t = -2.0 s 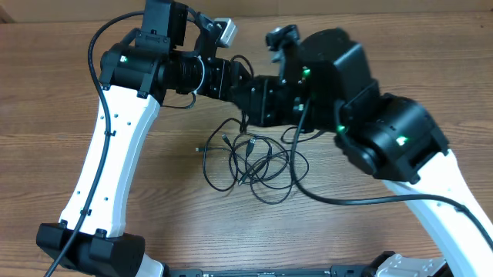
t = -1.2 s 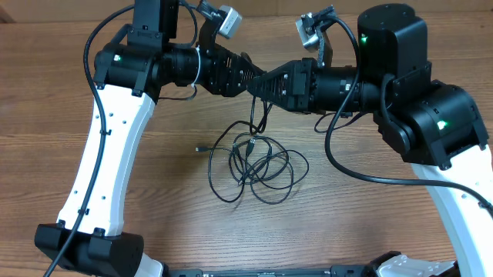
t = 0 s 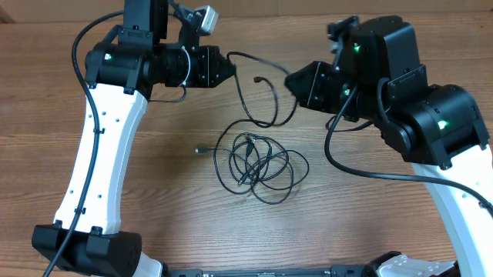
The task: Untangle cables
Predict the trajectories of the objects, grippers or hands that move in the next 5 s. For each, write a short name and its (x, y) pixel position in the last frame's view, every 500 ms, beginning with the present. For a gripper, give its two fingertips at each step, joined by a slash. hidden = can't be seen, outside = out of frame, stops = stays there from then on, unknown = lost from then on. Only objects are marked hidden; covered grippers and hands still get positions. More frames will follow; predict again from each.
thick black cable with silver plug: (253, 123) (246, 131) (244, 129) (240, 130) (223, 138) (207, 147) (203, 150) (213, 147) (207, 158) (203, 161) (202, 160)
robot's left gripper: (233, 70)/(233, 70) (208, 93)/(208, 93) (200, 95)/(200, 94) (211, 97)/(212, 97) (180, 114)/(181, 114) (160, 119)/(160, 119) (149, 118)/(149, 118) (173, 106)/(173, 106) (182, 107)/(182, 107) (177, 111)/(185, 107) (172, 114)/(189, 105)
robot's right gripper: (290, 83)/(294, 84) (311, 95)/(341, 101) (270, 115)/(296, 119) (266, 114)/(287, 118) (301, 110)/(326, 114) (319, 89)/(357, 98) (302, 93)/(342, 98) (262, 165)/(289, 154) (240, 189)/(259, 169) (240, 204)/(257, 186) (237, 212)/(245, 201)

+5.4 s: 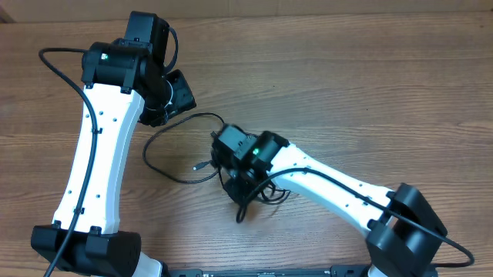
thick black cable with silver plug: (201, 159) (276, 130) (352, 100) (385, 77) (299, 91) (283, 96) (299, 85) (359, 81) (426, 101) (431, 119) (431, 119)
robot's left gripper: (171, 115)/(190, 106) (164, 121)/(196, 105) (160, 124)/(199, 105) (192, 110)/(225, 98) (211, 108)/(240, 95) (207, 109)/(237, 96) (202, 109)/(234, 95) (200, 110)/(232, 96) (199, 111)/(232, 97) stops
robot's right gripper: (238, 194)/(238, 194) (259, 97)/(259, 97) (429, 19)/(429, 19) (383, 35)/(383, 35) (322, 52)/(322, 52) (328, 46)/(328, 46) (311, 38)/(311, 38) outside outside (471, 44)/outside (470, 81)/outside

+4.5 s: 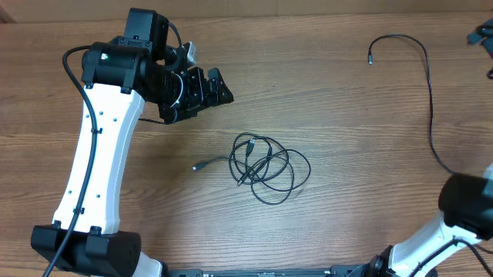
thick black cable with silver plug: (431, 119) (431, 119) (431, 119) (431, 119) (431, 119) (431, 119) (431, 119) (431, 119) (428, 90) (423, 55) (422, 45)
robot's right gripper: (471, 44)/outside (470, 81)/outside outside outside outside outside outside outside outside (491, 16)/outside (452, 25)/(482, 47)

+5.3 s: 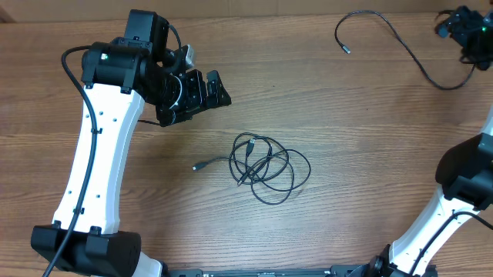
thin black USB cable: (266, 169) (266, 169) (266, 169) (266, 169) (266, 169) (264, 168) (262, 167) (261, 161) (266, 134) (255, 126) (242, 126)
robot's left gripper: (193, 115)/(230, 101) (193, 115)/(230, 101) (190, 112)/(227, 99) (166, 129)/(208, 116) (144, 150)/(190, 134) (147, 153)/(192, 138) (148, 150)/(193, 135) (149, 150)/(194, 135) (151, 148)/(196, 133) (181, 108)/(222, 106) (228, 88)/(250, 103)
robot's right gripper: (436, 30)/(462, 52) (379, 41)/(407, 58) (369, 59)/(399, 78) (369, 71)/(408, 87) (312, 134)/(350, 144) (298, 166)/(324, 177) (299, 177)/(302, 178) (281, 140)/(281, 140) (268, 104)/(268, 104) (247, 102)/(247, 102) (229, 104)/(229, 104)

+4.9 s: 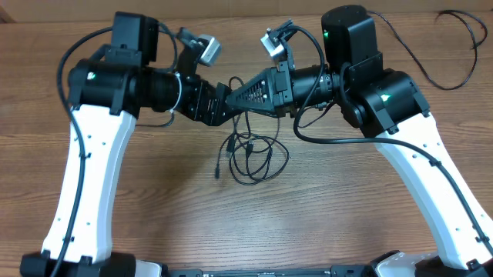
thin black USB cable: (243, 127) (237, 124) (231, 121) (236, 110) (244, 98) (249, 88) (243, 87) (248, 95) (255, 108) (273, 110) (336, 84)
robot's left gripper: (222, 92)/(248, 105) (240, 88)/(247, 93) (219, 89)/(219, 89) (206, 86)/(206, 86) (213, 78)/(213, 77) (224, 78)/(224, 78) (221, 77)/(221, 77) (228, 79)/(228, 78) (232, 80)/(232, 80) (211, 95)/(241, 69) (201, 100)/(234, 76)
robot's right gripper: (230, 103)/(230, 103) (229, 103)/(229, 103) (250, 93)/(253, 95) (264, 99)/(291, 110) (250, 109)/(278, 115) (246, 120)/(271, 119) (237, 122)/(259, 115) (230, 118)/(249, 108) (241, 105)/(242, 104) (267, 72)/(267, 72) (412, 9)/(412, 9)

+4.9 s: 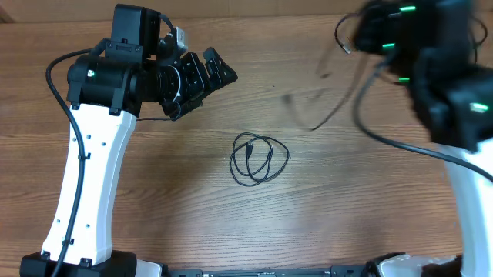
thin black USB cable: (335, 85) (341, 83) (347, 81) (414, 103) (437, 119) (436, 131) (431, 143) (431, 143) (431, 143) (430, 142) (428, 139)
robot's right gripper: (383, 8)/(383, 8) (414, 21)/(414, 21) (401, 33)/(401, 33) (469, 71)/(469, 71) outside (474, 94)/outside (487, 113)/outside (429, 120)/(455, 149) (385, 140)/(406, 155) (390, 146)/(391, 146) (395, 114)/(395, 114)

